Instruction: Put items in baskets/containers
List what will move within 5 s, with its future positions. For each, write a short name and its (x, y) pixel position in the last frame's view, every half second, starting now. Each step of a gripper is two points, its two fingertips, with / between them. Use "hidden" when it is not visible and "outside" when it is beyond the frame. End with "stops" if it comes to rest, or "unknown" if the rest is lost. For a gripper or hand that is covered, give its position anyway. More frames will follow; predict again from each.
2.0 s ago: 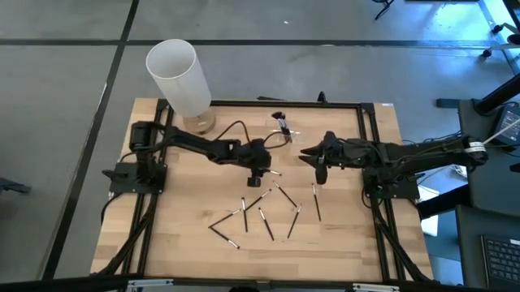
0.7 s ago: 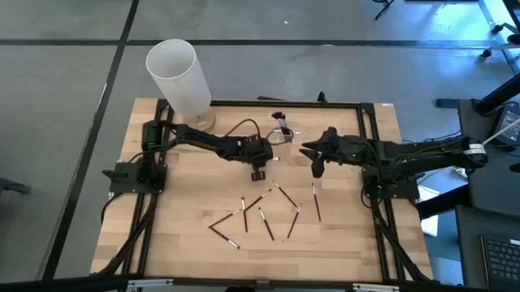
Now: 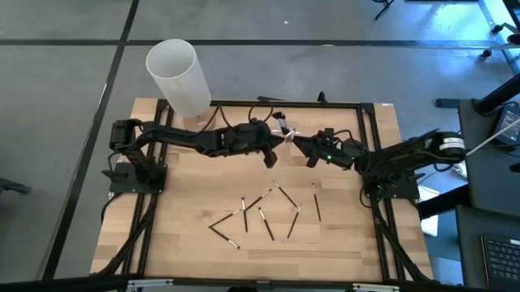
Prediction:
thin black makeup brush: (284, 140) (284, 140) (284, 141) (281, 139) (278, 133) (286, 129) (294, 126) (297, 125) (298, 128) stops
robot's left gripper: (282, 138)/(283, 139) (283, 139)/(283, 141) (284, 143)/(285, 145) (276, 142)/(278, 146) (265, 155)/(267, 161) (255, 158)/(258, 163) (256, 159)/(258, 164) (256, 160)/(258, 166) (244, 167)/(245, 173) (258, 173)/(260, 178) (263, 178)/(265, 183)
robot's right gripper: (292, 139)/(293, 136) (287, 137)/(288, 134) (285, 136)/(286, 134) (283, 132)/(283, 131) (282, 121)/(282, 120) (291, 117)/(292, 116) (290, 119)/(291, 118) (295, 121)/(299, 117) (286, 125)/(289, 119) (301, 141)/(299, 134) (299, 141)/(297, 135)

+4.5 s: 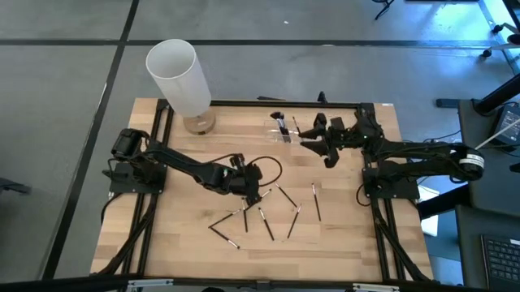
thin black makeup brush: (258, 200) (258, 200) (258, 200) (258, 200) (258, 200) (258, 200) (258, 200) (258, 200) (259, 195) (263, 185) (278, 160)
robot's left gripper: (258, 173)/(260, 178) (263, 178)/(265, 183) (263, 176)/(264, 181) (262, 171)/(264, 175) (261, 180)/(262, 184) (252, 187)/(253, 191) (264, 188)/(266, 192) (265, 192)/(266, 196) (263, 192)/(265, 196) (266, 182)/(266, 183) (295, 128)/(296, 129)
robot's right gripper: (301, 141)/(299, 134) (299, 141)/(297, 135) (303, 141)/(301, 135) (300, 125)/(303, 121) (318, 124)/(322, 119) stops

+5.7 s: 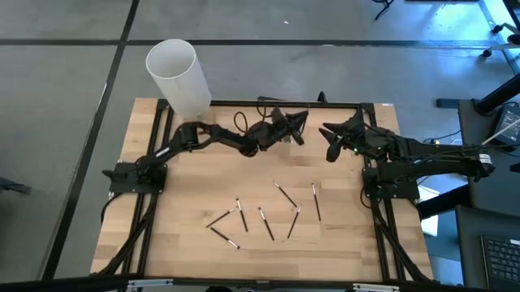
thin black makeup brush: (305, 121) (301, 119) (298, 117) (297, 118) (299, 124) (302, 129) stops
robot's left gripper: (307, 113)/(307, 113) (302, 108)/(302, 109) (300, 107)/(301, 108) (308, 112)/(308, 112) (306, 112)/(307, 113) (303, 113)/(306, 115) (302, 110)/(308, 114) (303, 114)/(305, 119) (304, 116)/(308, 125) (275, 127)/(278, 135) (244, 164)/(247, 170)
robot's right gripper: (320, 127)/(323, 123) (320, 127)/(323, 123) (320, 127)/(323, 123) (320, 126)/(323, 122) (320, 127)/(323, 123) (320, 128)/(323, 123) (320, 128)/(323, 123) (320, 128)/(323, 123) (320, 127)/(323, 123) (320, 133)/(324, 129) (303, 140)/(307, 136)

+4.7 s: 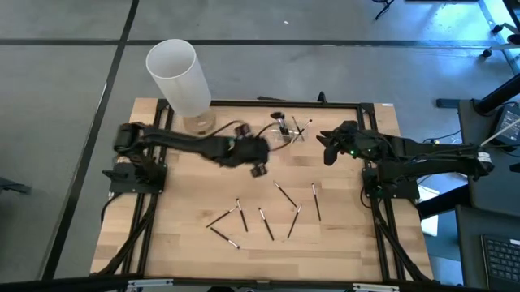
robot's left gripper: (260, 143)/(263, 150) (240, 161)/(243, 167) (239, 160)/(242, 166) (239, 160)/(242, 166) (238, 160)/(241, 166) (239, 163)/(242, 168) (233, 177)/(235, 181) (226, 182)/(228, 187) (225, 183)/(227, 188) (226, 180)/(228, 185) (225, 185)/(227, 190)
robot's right gripper: (317, 136)/(320, 132) (292, 146)/(295, 141) (283, 150)/(286, 146) (283, 150)/(286, 146) (283, 150)/(286, 146) (283, 150)/(286, 146) (283, 151)/(286, 146) (281, 148)/(284, 143) (281, 142)/(284, 136) (282, 141)/(285, 136) (280, 138)/(283, 132)

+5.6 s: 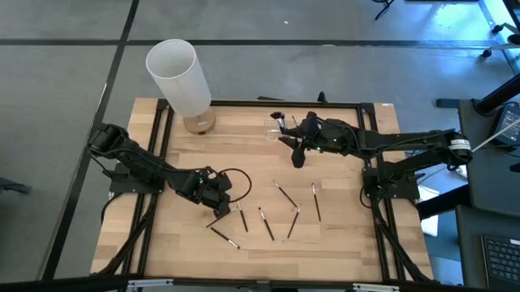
thin black makeup brush: (242, 215) (242, 215) (242, 215) (242, 215) (242, 215) (242, 215) (242, 215) (246, 214) (255, 209) (259, 206) (261, 203)
thin black makeup brush: (266, 224) (266, 224) (266, 224) (266, 224) (266, 224) (266, 224) (266, 224) (266, 224) (281, 219) (295, 215) (301, 214)
thin black makeup brush: (294, 221) (294, 221) (294, 221) (294, 221) (294, 221) (294, 221) (294, 221) (294, 221) (294, 221) (302, 223) (310, 225)
robot's left gripper: (224, 189)/(226, 194) (221, 196)/(222, 201) (231, 199)/(233, 204) (239, 192)/(240, 197) (232, 172)/(234, 176) (223, 164)/(225, 168) (220, 166)/(223, 170) stops
robot's right gripper: (279, 135)/(282, 130) (279, 135)/(282, 129) (279, 132)/(282, 127) (280, 133)/(283, 128) (287, 163)/(291, 159) (267, 189)/(271, 186) (238, 203)/(242, 199) (239, 208)/(243, 203) (249, 204)/(250, 203) (251, 203)/(251, 202) (251, 196)/(251, 196)

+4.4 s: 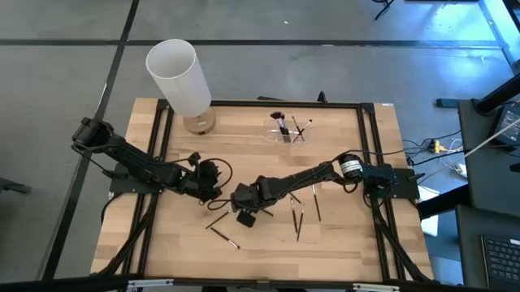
thin black makeup brush: (258, 207) (261, 203) hidden (302, 136) (307, 124) (305, 119) (300, 126) (296, 128) stops
thin black makeup brush: (294, 215) (301, 214) (301, 214) (296, 215) (292, 215) (288, 216) (283, 216) (277, 218) (271, 219) (265, 220) (259, 222)
thin black makeup brush: (301, 223) (309, 225) stops
robot's right gripper: (251, 204)/(252, 202) (251, 198)/(252, 198) (258, 181)/(259, 180) (291, 144)/(292, 143) (312, 107)/(313, 107) (305, 110)/(306, 109) (302, 111)/(307, 109) (292, 153)/(295, 151) (269, 198)/(271, 196) (265, 213)/(267, 211) (262, 218)/(266, 213)

